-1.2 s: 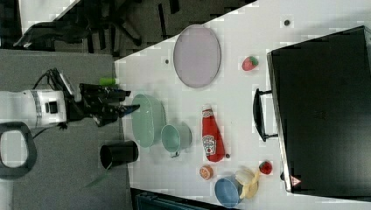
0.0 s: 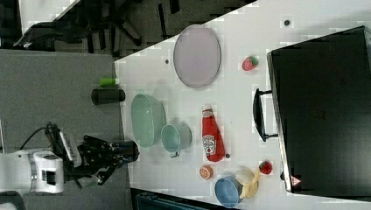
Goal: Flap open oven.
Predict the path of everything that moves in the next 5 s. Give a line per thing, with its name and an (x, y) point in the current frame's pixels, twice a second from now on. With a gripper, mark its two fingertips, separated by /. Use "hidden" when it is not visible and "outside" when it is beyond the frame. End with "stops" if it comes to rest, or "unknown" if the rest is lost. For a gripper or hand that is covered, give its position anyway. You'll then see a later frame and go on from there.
blue oven door with black handle: (277, 113) (277, 113) (277, 113) (277, 113) (277, 113) (275, 113) (273, 113) (271, 113) (265, 113) stops
robot gripper: (131, 145)/(133, 158) (153, 142)/(157, 151) (184, 138)/(187, 143) (225, 132)/(227, 136) (267, 125)/(266, 128) (271, 122)/(270, 124) (267, 119)/(266, 121) (263, 116)/(263, 118) (253, 115)/(253, 117) (248, 117)/(248, 119) (242, 117)/(242, 120)

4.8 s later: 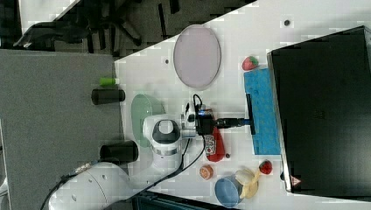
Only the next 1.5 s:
robot gripper: (251, 121)/(251, 123) (229, 112)/(229, 116) (201, 110)/(201, 115) (161, 117)/(164, 122)

